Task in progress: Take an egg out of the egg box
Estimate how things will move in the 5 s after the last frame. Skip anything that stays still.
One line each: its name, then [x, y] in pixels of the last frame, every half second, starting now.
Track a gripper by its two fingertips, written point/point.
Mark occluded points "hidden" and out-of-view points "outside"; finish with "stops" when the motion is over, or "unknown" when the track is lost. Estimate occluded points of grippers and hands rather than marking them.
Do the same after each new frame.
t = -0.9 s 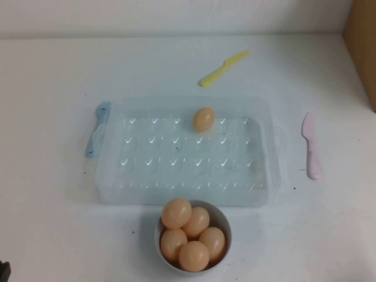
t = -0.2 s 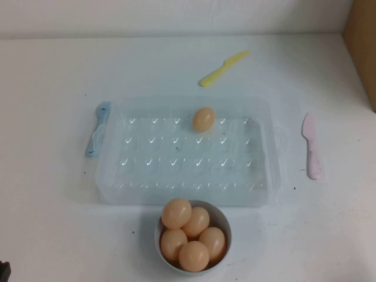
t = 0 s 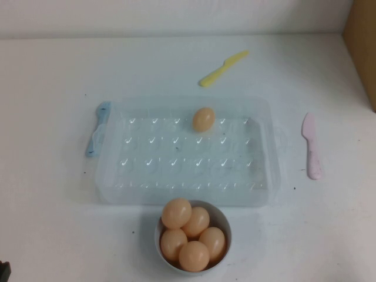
robot's right gripper: outside outside outside outside [339, 134]/[339, 134] [272, 109]/[272, 109] [223, 109]/[223, 109] [196, 117]/[209, 112] [187, 120]/[209, 115] [192, 115]/[214, 112] [194, 124]/[215, 122]

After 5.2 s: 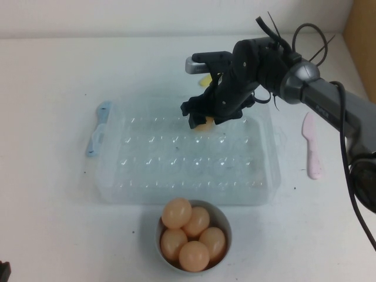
brown egg: [203, 119] [200, 107] [194, 97] hidden hidden hidden hidden [214, 216] stops
robot's right gripper: [193, 124]/[214, 121] [190, 112]/[209, 109] [183, 104]/[203, 94] [190, 214]/[207, 197] [200, 227]/[216, 209] [201, 227]/[218, 207] [198, 229]/[219, 205] [206, 166]/[207, 165] [289, 185]/[289, 185] [329, 218]/[329, 218] outside

